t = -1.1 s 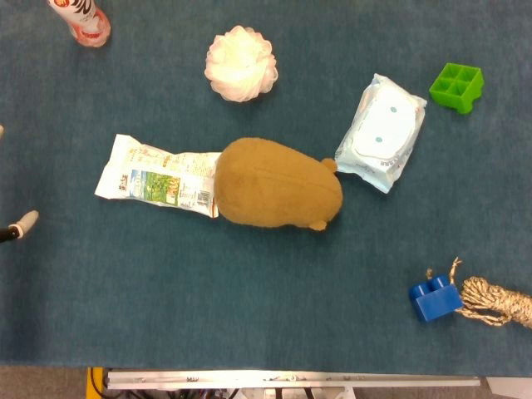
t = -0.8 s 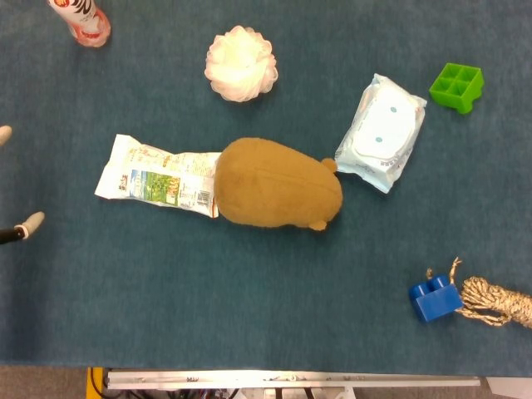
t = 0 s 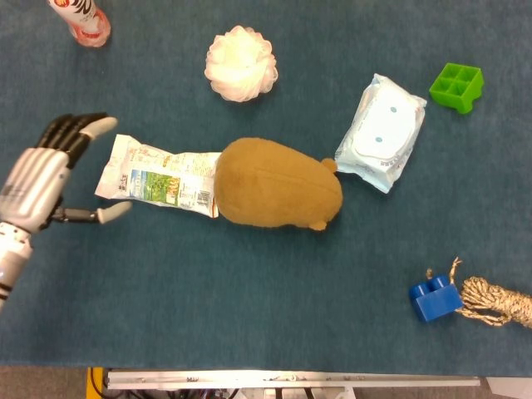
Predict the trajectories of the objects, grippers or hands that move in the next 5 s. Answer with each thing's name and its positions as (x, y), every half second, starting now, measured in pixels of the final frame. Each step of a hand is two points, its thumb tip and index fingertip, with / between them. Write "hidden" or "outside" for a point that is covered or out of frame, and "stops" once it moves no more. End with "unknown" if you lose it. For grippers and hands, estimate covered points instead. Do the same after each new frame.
five-fingered robot hand: (130, 204)/(115, 121) (184, 194)/(180, 120) (224, 187)/(222, 116) (249, 187)/(252, 123) (256, 193)/(259, 129) (246, 187)/(247, 121) (270, 192)/(270, 126) (263, 188)/(260, 123) (268, 188)/(265, 120) (277, 196)/(275, 128) (266, 187)/(262, 120)

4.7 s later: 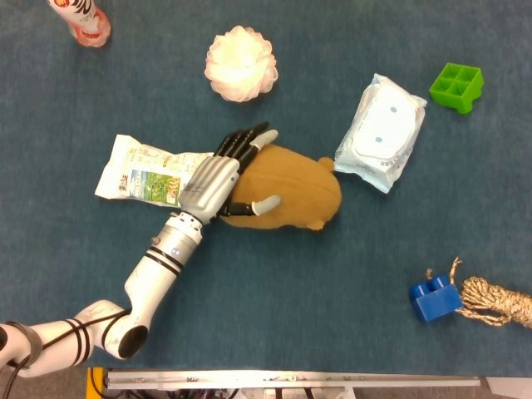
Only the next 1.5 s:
five-fingered robot hand: (278, 199)/(276, 132) (258, 179)/(253, 112) (210, 162)/(199, 87) (107, 166)/(81, 76)

